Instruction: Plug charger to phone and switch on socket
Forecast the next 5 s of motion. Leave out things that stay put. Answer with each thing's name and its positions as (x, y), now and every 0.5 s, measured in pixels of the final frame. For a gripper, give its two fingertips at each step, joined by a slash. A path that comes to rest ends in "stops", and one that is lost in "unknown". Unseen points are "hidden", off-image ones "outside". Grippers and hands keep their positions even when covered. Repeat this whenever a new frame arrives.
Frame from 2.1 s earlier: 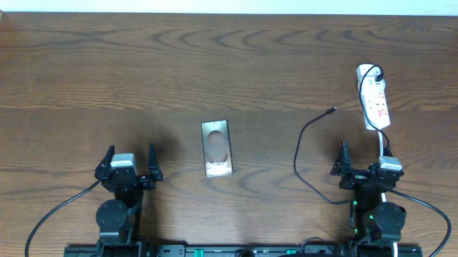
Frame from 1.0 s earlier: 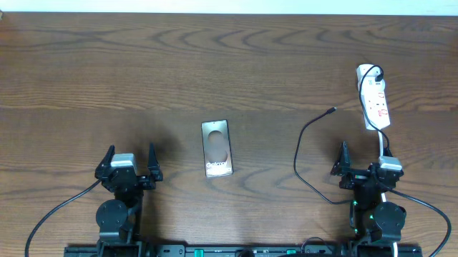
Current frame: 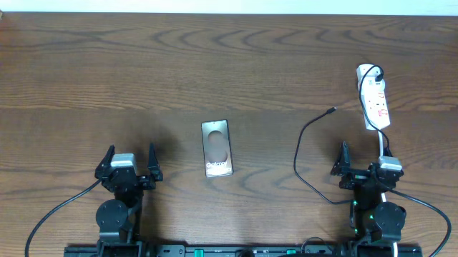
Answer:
robot's left gripper: (115, 146)/(151, 144) (115, 146)/(151, 144) (115, 146)/(151, 144) (115, 146)/(151, 144) (115, 146)/(151, 144) (115, 146)/(151, 144) (115, 146)/(151, 144) (115, 147)/(151, 145) (116, 133)/(153, 133) (122, 119)/(160, 121) (146, 123)/(182, 124)

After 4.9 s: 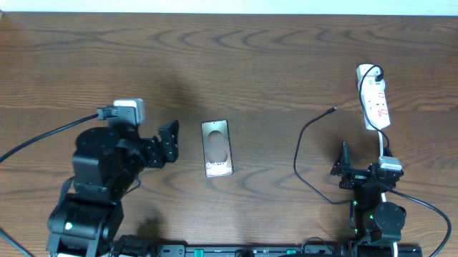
robot's left gripper: (143, 119)/(179, 122) (169, 129)/(204, 131) (184, 136)/(217, 139) (188, 121)/(223, 122) (193, 135)/(226, 135) (204, 141)/(237, 145) (201, 141)/(235, 144) (202, 145)/(235, 147) (201, 148)/(233, 150) (202, 146)/(233, 148) (204, 148)/(231, 147)

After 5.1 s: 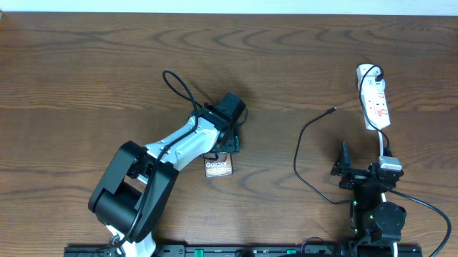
Galaxy smartphone: (217, 148) (217, 148) (217, 148) (216, 148) (216, 149) (217, 149) (218, 150) (221, 153) (225, 153) (240, 145) (255, 136)
robot's left gripper: (205, 148)/(231, 146) (206, 148)/(229, 146) (205, 148)/(230, 146) (203, 149)/(234, 148) (202, 152)/(234, 150) (205, 152)/(230, 151) (206, 152)/(230, 151) (211, 156)/(235, 154) (215, 157)/(239, 153) (232, 149)/(252, 144) (251, 138)/(264, 130)

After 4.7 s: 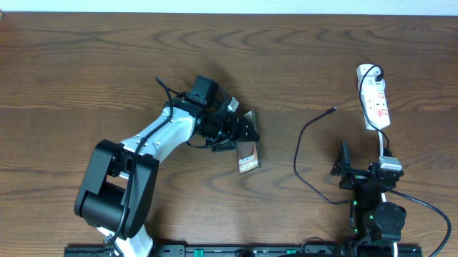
Galaxy smartphone: (246, 142) (260, 131) (259, 119) (257, 106) (257, 105) stops
robot's left gripper: (240, 145)/(258, 139) (255, 136)/(266, 126) (259, 124)/(268, 106) (252, 114)/(259, 93) (252, 114)/(259, 92) stops
robot's right gripper: (344, 144)/(382, 149) (344, 144)/(382, 149) (344, 144)/(382, 149) (344, 144)/(382, 149) (344, 144)/(382, 149) (344, 143)/(382, 149) (313, 153)/(334, 149) (301, 167)/(319, 152) (304, 148)/(327, 135) (256, 136)/(284, 124) (249, 111)/(274, 106)

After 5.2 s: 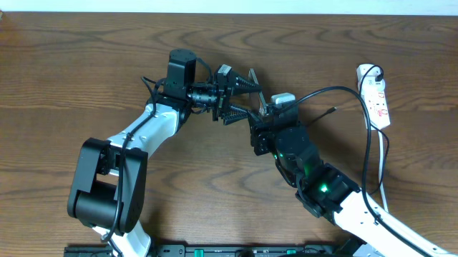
Galaxy smartphone: (258, 101) (257, 100) (256, 98) (257, 94) (302, 111) (309, 123) (278, 119) (247, 114) (238, 110) (241, 107) (238, 109)
robot's left gripper: (254, 110)/(260, 90) (254, 110)/(260, 90) (252, 110)/(259, 89) (249, 99)/(254, 76) (226, 71)/(229, 50) (183, 91)/(216, 73) (77, 148)/(126, 128) (111, 177)/(143, 170) (193, 126)/(211, 118) (220, 115)/(232, 103) (236, 111)/(242, 100)
robot's right gripper: (249, 113)/(269, 109) (252, 113)/(260, 111) (259, 111)/(259, 111) (263, 106)/(263, 106) (310, 123)/(310, 123) (320, 139)/(320, 139) (269, 121)/(269, 121) (249, 112)/(249, 112) (253, 124)/(253, 124) (258, 117)/(258, 117) (251, 123)/(251, 123)

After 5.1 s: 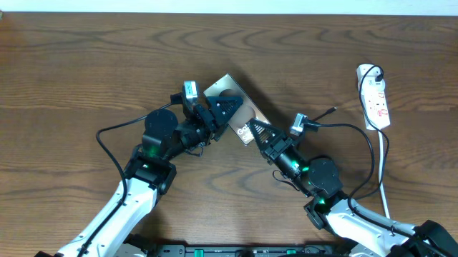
Galaxy smartphone: (237, 109) (238, 106) (240, 104) (234, 103) (227, 102) (222, 105) (216, 109) (211, 113) stops
robot's left gripper: (236, 111)/(242, 100) (240, 111)/(244, 103) (242, 110)/(243, 107) (242, 107)/(242, 106) (230, 106)/(230, 106) (205, 112)/(206, 112) (209, 115)/(209, 114) stops
robot's right gripper: (251, 123)/(251, 123) (252, 121)/(252, 121) (252, 119)/(252, 119) (248, 121)/(249, 123) (235, 135)/(242, 134) (249, 149)/(265, 150) (300, 112)/(318, 119) (322, 116)/(337, 124) (317, 109)/(328, 117) (312, 108)/(325, 118) (292, 112)/(292, 112)

